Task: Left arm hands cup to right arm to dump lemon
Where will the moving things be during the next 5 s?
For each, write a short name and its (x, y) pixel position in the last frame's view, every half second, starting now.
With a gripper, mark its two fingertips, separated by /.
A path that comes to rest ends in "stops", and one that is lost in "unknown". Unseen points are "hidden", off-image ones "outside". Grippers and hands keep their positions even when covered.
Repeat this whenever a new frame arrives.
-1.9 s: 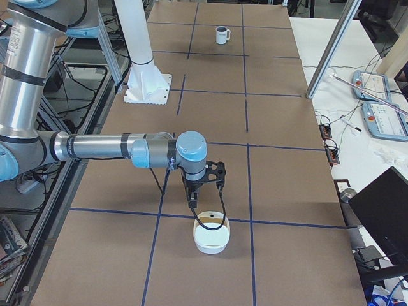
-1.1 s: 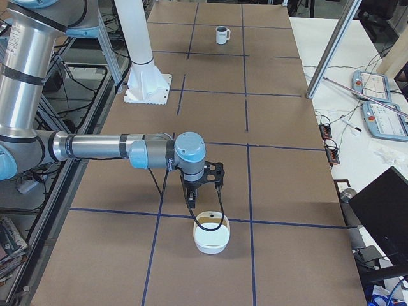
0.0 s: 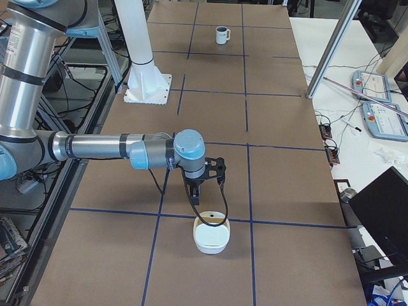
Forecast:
white mug: (222, 35) (222, 35) (222, 35) (222, 35) (222, 35) (222, 35) (223, 35) (224, 35) (228, 39) (231, 44) (235, 50)
robot's left gripper: outside outside/(223, 1) (219, 8)/(221, 13) (216, 19)/(219, 25) (217, 22)/(219, 28) (217, 26)/(220, 31) (219, 29)/(219, 31) (223, 29)/(223, 30) (228, 31)/(228, 31) (227, 38)/(227, 38) (231, 42)/(232, 43)
robot's right gripper: (197, 179)/(197, 200) (197, 179)/(198, 201) (197, 178)/(198, 200) (197, 178)/(198, 199) (197, 178)/(197, 199) (197, 177)/(197, 199) (197, 177)/(197, 199) (197, 176)/(198, 197) (205, 163)/(209, 182) (217, 136)/(223, 154) (226, 114)/(233, 129)

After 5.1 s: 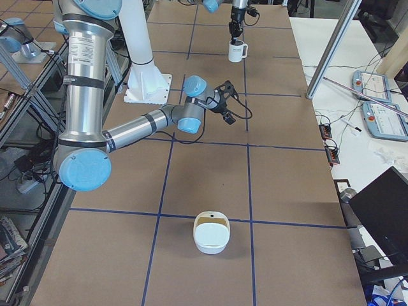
white mug: (237, 51) (235, 55) (234, 60) (230, 63) (224, 66) (217, 68) (214, 69) stops
robot's left gripper: (233, 44)/(233, 44) (233, 51)/(233, 52) (233, 54)/(234, 54) (224, 57)/(225, 58) (216, 60)/(216, 60) (213, 60)/(214, 60) (211, 61)/(211, 62) (209, 62)/(210, 62) (208, 62)/(208, 62) (207, 62)/(208, 63) (205, 52)/(209, 57)
robot's right gripper: (226, 108)/(234, 122) (216, 89)/(223, 100) (204, 74)/(210, 84) (207, 70)/(212, 79) (209, 68)/(214, 77) (209, 69)/(214, 79) (210, 69)/(215, 78) (212, 70)/(216, 79) stops

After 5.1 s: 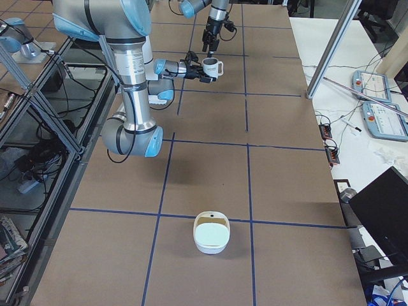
white mug: (211, 69) (212, 68) (218, 93) (223, 123) (224, 161) (222, 183) (219, 189) (218, 194) (217, 200) stops
robot's left gripper: (206, 46)/(211, 52) (211, 39)/(218, 43) (213, 39)/(219, 43) (214, 39)/(220, 44) stops
robot's right gripper: (211, 73)/(216, 80) (218, 81)/(222, 89) (224, 103)/(227, 113) (224, 124)/(225, 138) (226, 157)/(224, 174) (225, 173)/(221, 192) (223, 176)/(218, 193) (226, 179)/(218, 192) (224, 188)/(217, 195) (225, 190)/(218, 192) (226, 191)/(219, 189)

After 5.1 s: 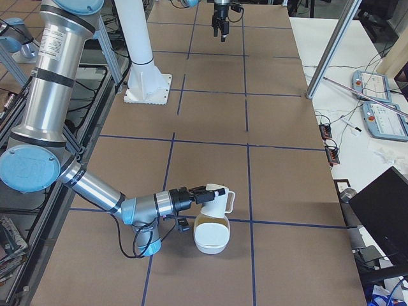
white mug: (216, 201) (216, 201) (215, 201) (218, 198) (230, 188) (240, 172) (248, 150) (245, 123) (238, 97) (224, 81) (219, 72)
robot's left gripper: (216, 38)/(223, 43) (217, 37)/(224, 42) (217, 36)/(224, 40) (217, 35)/(224, 39) (217, 34)/(224, 39) (217, 34)/(224, 38) (218, 35)/(224, 39) (219, 35)/(226, 39) (224, 37)/(229, 41) (229, 42)/(235, 48) (227, 44)/(233, 50)
robot's right gripper: (225, 191)/(219, 188) (225, 193)/(219, 186) (225, 195)/(218, 185) (228, 192)/(222, 182) (240, 178)/(233, 176) (251, 155)/(244, 166) (249, 135)/(248, 153) (246, 120)/(248, 137) (235, 95)/(237, 108) (220, 79)/(222, 89) (219, 74)/(221, 82)

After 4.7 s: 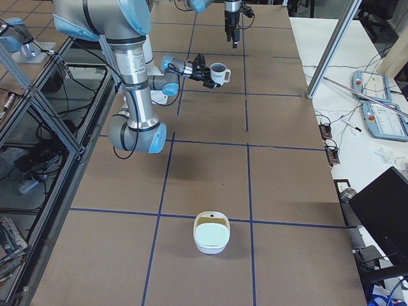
white mug: (219, 74) (219, 70) (220, 67) (221, 65) (222, 63) (223, 62) (222, 60) (221, 57) (222, 46) (224, 33) (226, 29)
robot's left gripper: (229, 43)/(235, 49) (225, 45)/(232, 52) (219, 50)/(225, 57) (218, 51)/(222, 59) (218, 53)/(221, 58) (219, 55)/(219, 55) (219, 54)/(219, 54) (218, 50)/(218, 50) (220, 40)/(220, 40) (223, 26)/(223, 27) (226, 22)/(226, 23)
robot's right gripper: (219, 77)/(220, 86) (219, 73)/(221, 80) (220, 71)/(222, 78) (223, 68)/(225, 75) (224, 65)/(226, 73) (224, 65)/(226, 73) (221, 66)/(223, 75) (218, 71)/(220, 79) (218, 73)/(221, 82) (224, 81)/(228, 91) (228, 96)/(232, 107)

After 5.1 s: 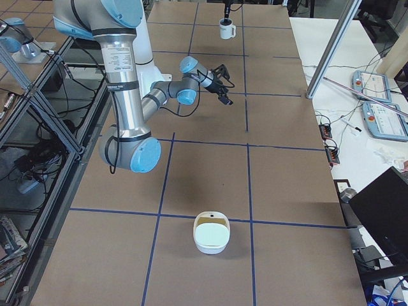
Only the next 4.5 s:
robot's left gripper: (226, 22)/(226, 22) (225, 23)/(226, 23) (226, 26)/(226, 27) (222, 31)/(222, 31) (221, 30)/(223, 33) (225, 21)/(228, 26) (231, 8)/(232, 13) outside/(230, 1) outside/(224, 0) outside/(223, 1)
robot's right gripper: (228, 99)/(232, 111) (230, 105)/(234, 117) (229, 105)/(234, 117) (229, 105)/(233, 118) (229, 106)/(234, 120) (234, 115)/(240, 128) (232, 135)/(238, 150) (216, 162)/(220, 180) (201, 175)/(203, 195) (197, 176)/(198, 196)

